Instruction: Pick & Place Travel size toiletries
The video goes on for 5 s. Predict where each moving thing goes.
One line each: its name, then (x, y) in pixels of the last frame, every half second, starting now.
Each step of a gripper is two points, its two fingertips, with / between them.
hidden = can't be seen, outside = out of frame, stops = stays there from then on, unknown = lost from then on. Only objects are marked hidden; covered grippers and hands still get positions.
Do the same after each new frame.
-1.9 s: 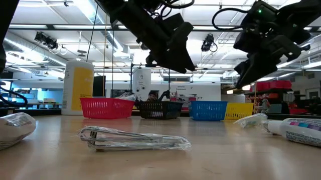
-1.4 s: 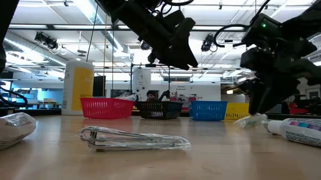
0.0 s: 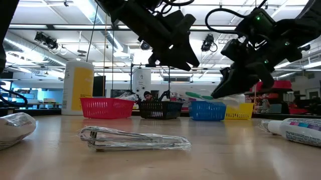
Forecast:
plastic-wrapped toothbrush: (211, 100) (208, 113) (207, 118) (209, 119) (210, 118) (207, 115) (197, 103) (193, 93) (192, 91) (178, 93) (155, 96)
robot's left gripper: (190, 69)/(198, 65) (190, 71)/(197, 68) (188, 73)/(195, 70) (188, 73)/(195, 69) (188, 73)/(195, 69) (189, 73)/(195, 70) (177, 87)/(181, 85) (178, 88)/(180, 85) (175, 89)/(176, 89) (168, 94)/(168, 94) (143, 90)/(143, 90)
robot's right gripper: (214, 97)/(212, 96) (208, 89)/(207, 88) (213, 96)/(213, 96) (228, 122)/(225, 122) (228, 125)/(225, 124) (216, 115)/(215, 114) (211, 108)/(209, 108) (203, 98)/(202, 98) (202, 96)/(201, 96) (204, 99)/(202, 99) (209, 106)/(206, 105)

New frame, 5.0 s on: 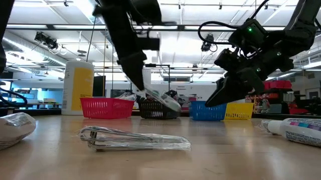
plastic-wrapped toothbrush: (155, 96) (123, 68) (115, 81) (106, 94) (105, 96) (110, 93) (116, 92) (115, 98) stops
robot's left gripper: (143, 90)/(143, 90) (110, 62)/(111, 62) (106, 79)/(107, 80) (96, 100)/(101, 102) (100, 99)/(102, 101) (104, 96)/(105, 97) (116, 92)/(117, 92) (115, 96)/(116, 96) (113, 106)/(116, 107) (114, 98)/(120, 101) (136, 83)/(139, 84)

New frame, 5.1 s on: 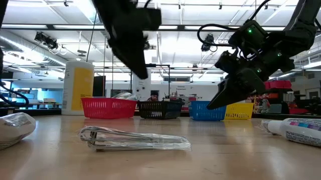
plastic-wrapped nail clipper: (134, 139) (134, 139) (134, 139) (120, 138) (115, 132) (147, 106) (162, 87) (160, 91) hidden hidden hidden
robot's left gripper: (143, 79)/(145, 79) (154, 51)/(154, 41) (149, 105)/(147, 101) (111, 139)/(106, 140) (103, 145)/(100, 146) (154, 112)/(157, 113) (166, 75)/(169, 75) (159, 96)/(162, 96) (156, 100)/(158, 100) (158, 106)/(161, 106) (158, 101)/(162, 100)
robot's right gripper: (211, 108)/(208, 108) (212, 108)/(211, 110) (212, 107)/(211, 110) (210, 104)/(208, 106) (208, 102)/(206, 104) (208, 101)/(205, 103) (207, 101)/(204, 101) (194, 84)/(194, 83) stops

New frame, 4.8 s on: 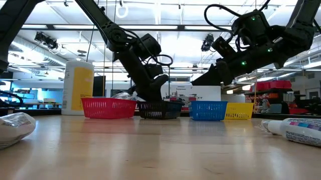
white toothpaste tube: (11, 130) (11, 130) (11, 130) (11, 130) (11, 130) (14, 130) (44, 129) (105, 108) (157, 81) (168, 73) (174, 68)
robot's left gripper: (157, 106)/(162, 105) (162, 75)/(165, 73) (138, 68)/(136, 65) (70, 64)/(49, 55) (37, 93)/outside (41, 107)/outside (45, 131)/(6, 139) (105, 113)/(97, 118) (153, 82)/(155, 85) (161, 75)/(164, 77) (168, 68)/(170, 70)
robot's right gripper: (192, 84)/(194, 83) (194, 88)/(196, 88) (197, 94)/(198, 94) (198, 95)/(199, 95) (200, 95)/(200, 96) (200, 94)/(200, 95) (200, 95)/(200, 95) (200, 94)/(200, 94) (192, 77)/(193, 81) (189, 68)/(190, 75) (188, 62)/(189, 69)

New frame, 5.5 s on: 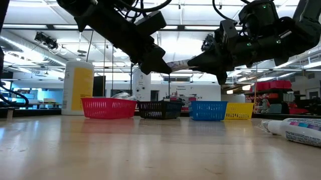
white toothpaste tube: (176, 66) (176, 67) (181, 78) (194, 86) (208, 93) (207, 100) hidden hidden hidden hidden hidden
robot's left gripper: (168, 68)/(171, 71) (168, 69)/(171, 72) (167, 70)/(171, 73) (167, 70)/(171, 73) (167, 71)/(172, 74) (167, 71)/(172, 74) (167, 71)/(172, 74) (168, 71)/(172, 74) (172, 73)/(176, 75) (171, 77)/(175, 78) (173, 79)/(177, 80)
robot's right gripper: (188, 65)/(189, 67) (188, 66)/(189, 68) (191, 76)/(191, 77) (203, 87)/(204, 87) (212, 92)/(212, 92) (210, 100)/(211, 100) (205, 93)/(208, 93) (209, 59)/(209, 60) (220, 59)/(216, 61) (234, 70)/(229, 73) (251, 80)/(242, 85)

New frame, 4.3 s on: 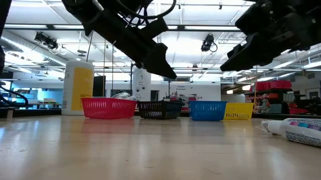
plastic-wrapped nail clipper: (279, 127) (279, 127) (279, 127) (279, 127) (278, 127) (277, 127) hidden (204, 78) (200, 75) (197, 72) (195, 71)
robot's left gripper: (171, 75)/(176, 77) (173, 78)/(177, 79) (170, 75)/(174, 78) (190, 57)/(193, 55) (190, 58)/(193, 57) (187, 62)/(190, 61) (188, 62)/(191, 60) (192, 59)/(193, 53) (189, 64)/(191, 59) (186, 66)/(189, 63) (185, 70)/(188, 65)
robot's right gripper: (225, 67)/(222, 69) (241, 81)/(235, 86) (276, 76)/(264, 84) (312, 94)/(294, 101) (309, 128)/(295, 132) (304, 137)/(294, 139) (282, 121)/(278, 121) (221, 91)/(220, 91) (200, 74)/(200, 74) (198, 71)/(198, 71) (196, 69)/(197, 69)

